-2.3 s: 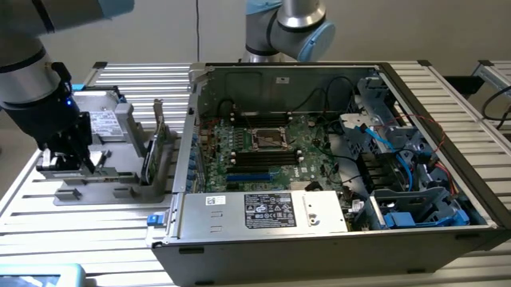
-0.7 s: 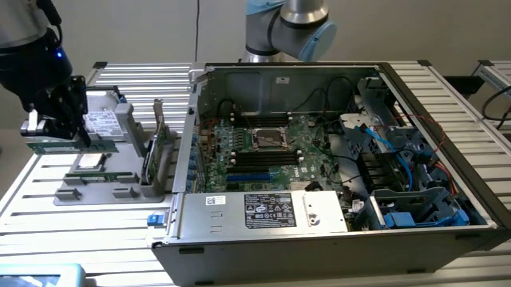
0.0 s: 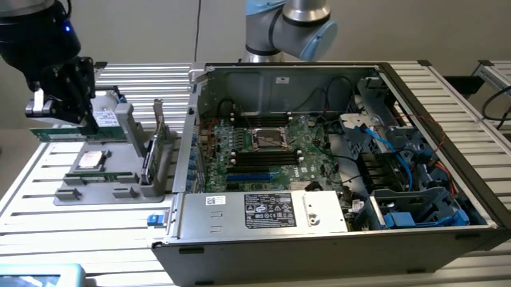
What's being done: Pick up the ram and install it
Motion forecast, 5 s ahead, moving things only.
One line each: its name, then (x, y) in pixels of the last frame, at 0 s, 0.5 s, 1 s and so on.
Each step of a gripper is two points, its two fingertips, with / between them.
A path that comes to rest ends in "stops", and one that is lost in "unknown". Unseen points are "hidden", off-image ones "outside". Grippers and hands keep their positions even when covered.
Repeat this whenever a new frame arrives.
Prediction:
green RAM stick: (79, 134) (91, 128) (103, 124) (117, 119) (132, 116) (147, 115) (162, 114) (179, 114) (195, 113) (208, 113) (226, 112)
gripper: (92, 132)/(91, 133) (104, 126)/(104, 127) (117, 121)/(116, 122) (131, 117)/(131, 118) (146, 114)/(146, 115) (162, 113)/(162, 114) (177, 113)/(177, 114) (193, 112)/(193, 113) (209, 111)/(209, 112) (225, 111)/(225, 112) (240, 110)/(240, 111)

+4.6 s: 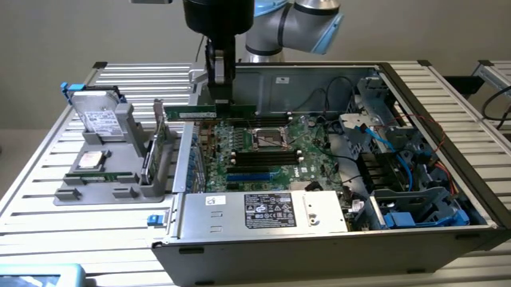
green RAM stick: (211, 112) (228, 111) (242, 109) (250, 105) (259, 104) (270, 104) (280, 104) (283, 103) (282, 101) stops
gripper: (228, 111)/(228, 112) (243, 110)/(243, 111) (254, 106)/(255, 107) (262, 102)/(263, 103) (270, 101)/(270, 102) (282, 101)/(282, 102) (292, 101)/(293, 102) (294, 100)/(294, 101) (293, 99)/(293, 100) stops

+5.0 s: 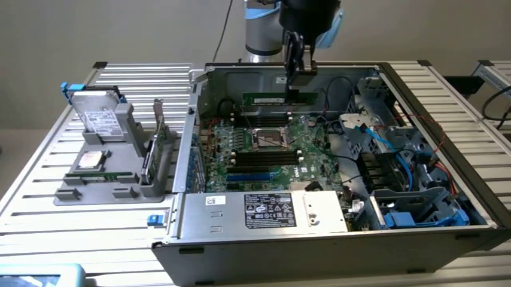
green RAM stick: (279, 99) (278, 99) (277, 100) (277, 102) (276, 105) (274, 109) (273, 112) (272, 116) (272, 120) (272, 123) (272, 124)
gripper: (290, 97)/(291, 98) (289, 96)/(289, 97) (287, 97)/(287, 98) (287, 99)/(287, 100) (285, 103)/(286, 103) (283, 106)/(283, 107) (282, 109)/(282, 110) (282, 114)/(282, 115) (283, 118)/(283, 119) stops

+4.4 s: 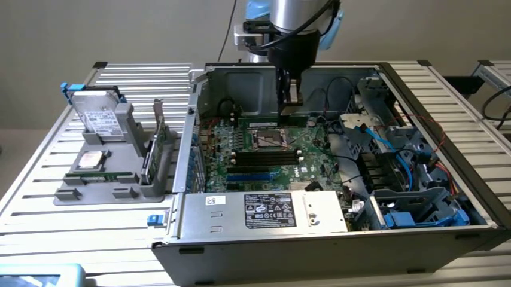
green RAM stick: (272, 123) (272, 124) (272, 125) (271, 127) (271, 130) (270, 133) (270, 136) (269, 139) (268, 142) stops
gripper: (283, 121)/(283, 122) (282, 121)/(283, 122) (282, 123)/(282, 124) (282, 125)/(282, 126) (280, 128)/(280, 129) (279, 132)/(279, 132) (279, 135)/(279, 136) (278, 138)/(278, 139) stops

